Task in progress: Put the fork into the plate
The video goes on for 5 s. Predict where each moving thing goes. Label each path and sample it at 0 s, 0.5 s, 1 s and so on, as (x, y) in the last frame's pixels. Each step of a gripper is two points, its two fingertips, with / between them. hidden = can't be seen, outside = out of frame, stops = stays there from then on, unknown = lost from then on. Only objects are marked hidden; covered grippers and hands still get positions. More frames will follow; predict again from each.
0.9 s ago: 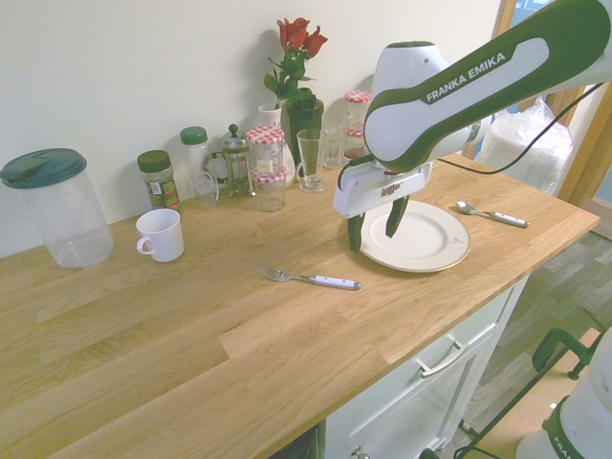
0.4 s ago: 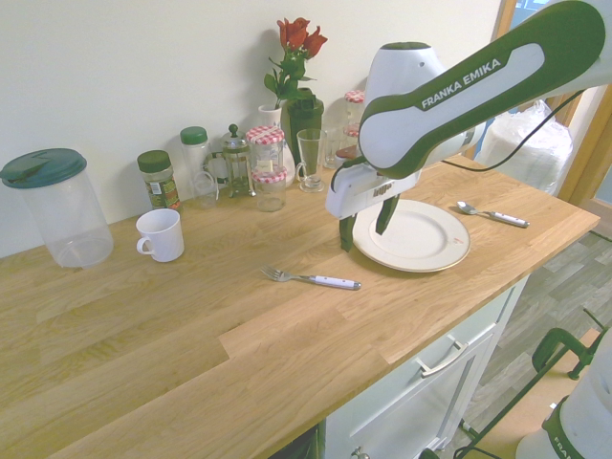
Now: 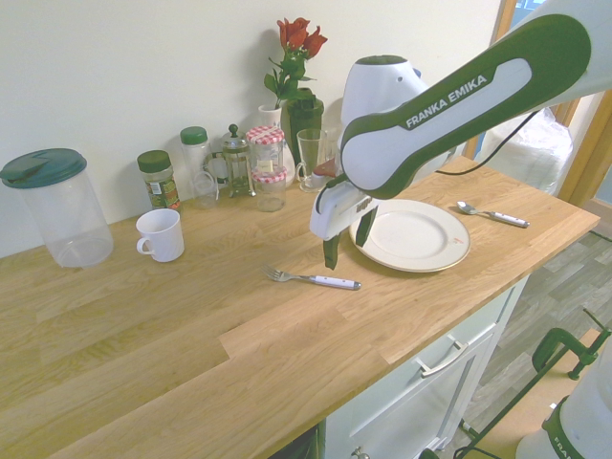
fork with white handle: (313, 279) (313, 279) (313, 279) (313, 279) (313, 278) (314, 275) (313, 269) (331, 247) (384, 215) (399, 221) (405, 226)
robot gripper: (331, 269)/(360, 246) (322, 285)/(347, 260) (321, 294)/(346, 268) (323, 295)/(343, 274) (327, 292)/(340, 278) (329, 289)/(338, 279) (328, 284)/(336, 276) (345, 263)/(353, 256) (395, 234)/(405, 227) (409, 240)/(419, 234) (415, 244)/(425, 238)

